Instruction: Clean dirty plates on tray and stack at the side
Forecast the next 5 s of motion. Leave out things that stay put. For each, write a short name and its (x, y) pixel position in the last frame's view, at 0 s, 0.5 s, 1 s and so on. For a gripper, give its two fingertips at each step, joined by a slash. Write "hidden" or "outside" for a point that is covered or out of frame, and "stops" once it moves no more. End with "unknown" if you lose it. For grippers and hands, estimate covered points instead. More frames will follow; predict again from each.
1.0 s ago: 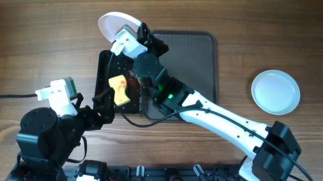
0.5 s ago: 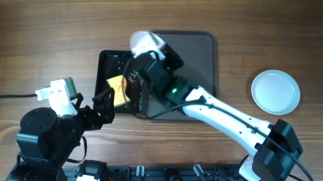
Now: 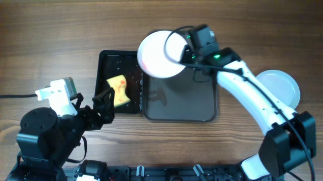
white plate: (163, 54) (201, 68) (240, 80) (258, 82) (259, 85) (242, 81) stops
robot's right gripper: (189, 56)/(189, 56) (230, 79)/(230, 79) (256, 100)/(256, 100) (276, 100)/(276, 100) (277, 105)/(277, 106) (266, 92)/(270, 102) (237, 88)/(239, 89) (208, 81)/(217, 83) (214, 79)/(220, 79) (181, 83)/(197, 80) (177, 82)/(202, 74)

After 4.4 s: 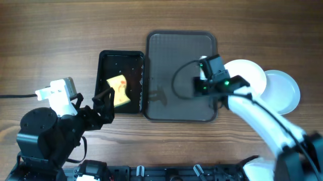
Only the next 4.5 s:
robot's left gripper: (83, 94)/(112, 90) (83, 94)/(112, 90) (83, 94)/(112, 90) (83, 94)/(112, 90) (83, 94)/(111, 90) (83, 94)/(112, 90) (78, 94)/(106, 87) (69, 88)/(97, 86) (79, 94)/(103, 91) (84, 98)/(106, 94)
robot's right gripper: (190, 85)/(203, 83) (172, 83)/(197, 75) (210, 82)/(238, 75) (225, 93)/(250, 91) stops

